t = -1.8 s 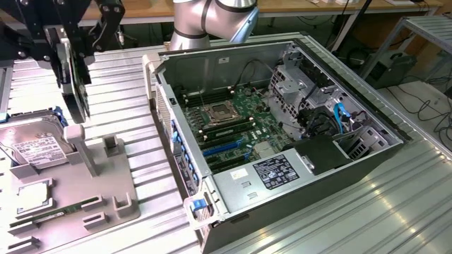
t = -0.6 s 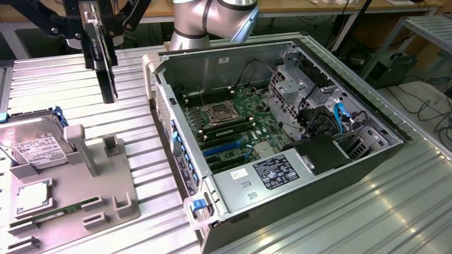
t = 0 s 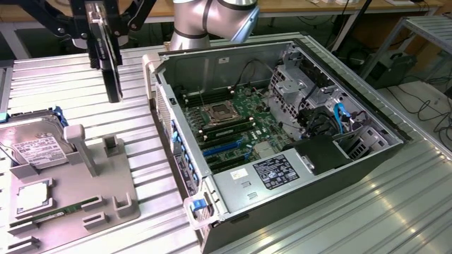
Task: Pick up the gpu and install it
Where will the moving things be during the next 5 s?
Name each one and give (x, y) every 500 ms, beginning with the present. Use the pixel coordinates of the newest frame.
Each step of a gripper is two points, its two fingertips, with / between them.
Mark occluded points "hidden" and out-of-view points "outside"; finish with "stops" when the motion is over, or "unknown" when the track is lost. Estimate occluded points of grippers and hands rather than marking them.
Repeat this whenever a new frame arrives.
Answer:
green graphics card with black fan: (107, 55) (111, 55) (115, 54) (119, 54) (123, 53) (128, 52) (131, 52) (134, 52) (139, 52) (142, 52) (147, 52)
gripper: (115, 61)/(99, 63) (119, 61)/(103, 63) (122, 61)/(107, 63) (126, 60)/(111, 62) (129, 60)/(114, 62) (134, 60)/(119, 61) (137, 59)/(122, 61) (140, 59)/(125, 61) (143, 59)/(128, 61) (146, 58)/(132, 60) (150, 58)/(136, 60)

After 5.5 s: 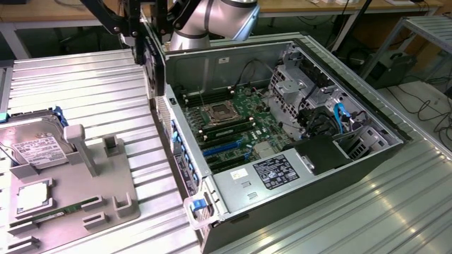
green graphics card with black fan: (154, 52) (161, 51) (167, 51) (175, 51) (182, 51) (188, 51) (194, 51) (200, 51) (206, 50) (213, 50) (219, 50)
gripper: (155, 58)/(141, 60) (162, 58)/(149, 60) (170, 57)/(156, 59) (177, 57)/(164, 59) (183, 57)/(171, 58) (189, 56)/(177, 58) (195, 56)/(182, 58) (200, 56)/(188, 58) (207, 56)/(196, 57) (213, 56)/(202, 57) (219, 56)/(208, 57)

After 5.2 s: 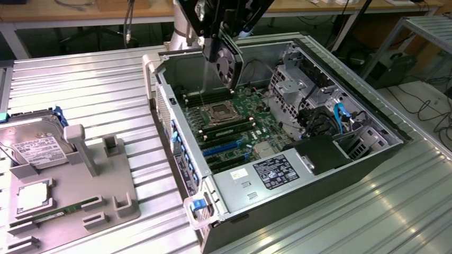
green graphics card with black fan: (222, 50) (228, 50) (233, 50) (239, 50) (245, 50) (252, 50) (263, 50) (271, 50) (275, 50) stops
gripper: (221, 56)/(210, 57) (226, 56)/(215, 58) (232, 56)/(222, 58) (239, 56)/(229, 58) (245, 56)/(235, 58) (252, 57)/(243, 58) (262, 58)/(253, 59) (276, 58)/(267, 60) stops

